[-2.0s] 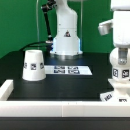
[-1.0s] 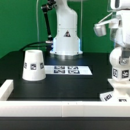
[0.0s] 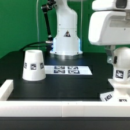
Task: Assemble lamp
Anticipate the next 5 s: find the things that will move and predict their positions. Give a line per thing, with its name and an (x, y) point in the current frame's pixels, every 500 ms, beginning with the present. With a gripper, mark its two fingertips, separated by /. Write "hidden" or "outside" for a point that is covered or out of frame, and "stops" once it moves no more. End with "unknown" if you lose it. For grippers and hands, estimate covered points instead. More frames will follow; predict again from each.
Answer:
gripper: (114, 63)/(129, 61) (112, 62)/outside (109, 61)/outside (111, 61)/outside (115, 60)/outside (115, 60)/outside (112, 61)/outside (113, 62)/outside (114, 63)/outside (119, 64)/(128, 59) (124, 66)/(124, 60)

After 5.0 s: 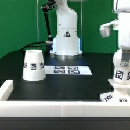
gripper: (124, 66)/(124, 60) (124, 66)/(121, 61) (122, 66)/(122, 61) (116, 64)/(127, 62) (113, 64)/outside (111, 64)/outside (111, 62)/outside (114, 61)/outside (120, 61)/outside (118, 61)/outside (115, 63)/outside

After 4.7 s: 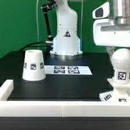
gripper: (117, 62)/outside (114, 63)/outside (112, 64)/outside (114, 65)/outside (118, 65)/outside (123, 66)/(125, 62) (124, 66)/(120, 62) (121, 66)/(120, 62) (115, 65)/(127, 63) (113, 64)/outside (110, 63)/outside

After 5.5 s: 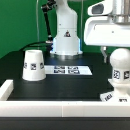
white lamp bulb: (121, 66) (122, 66) (122, 66) (117, 65) (115, 66) stops
white lamp base: (119, 94) (120, 94) (117, 93) (115, 93) (112, 93) stops
gripper: (111, 63)/outside (114, 63)/outside (120, 62)/outside (124, 62)/outside (124, 60)/outside (125, 60)/outside (117, 58)/outside (111, 59)/outside (92, 56)/(115, 59) (79, 56)/(102, 59) (59, 57)/(81, 59)

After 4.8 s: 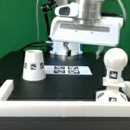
white lamp shade: (34, 66) (34, 66) (34, 66) (34, 66) (34, 66) (34, 65) (34, 65) (35, 64) (50, 62) (60, 54) (70, 48)
gripper: (70, 56)/(92, 58) (50, 57)/(71, 59) (39, 55)/(59, 56) (38, 49)/(58, 50) (36, 54)/(54, 55) (37, 58)/(50, 59) (43, 58)/(44, 58) (43, 58)/(45, 58) (61, 54)/(63, 54) (70, 45)/(71, 45) (74, 44)/(75, 44)

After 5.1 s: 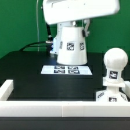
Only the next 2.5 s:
white lamp bulb: (115, 66) (115, 66) (114, 66) (112, 67) hidden hidden
white lamp base: (112, 93) (112, 93) (111, 93) (109, 93) (107, 93) (105, 93)
white lamp shade: (72, 47) (96, 34) (111, 33) (111, 47) (109, 57) (107, 66)
gripper: (79, 40)/(80, 40) (104, 19)/(105, 19) (127, 18)/(129, 18) (122, 38)/(124, 38) (121, 46)/(122, 46) (109, 46)/(124, 45)

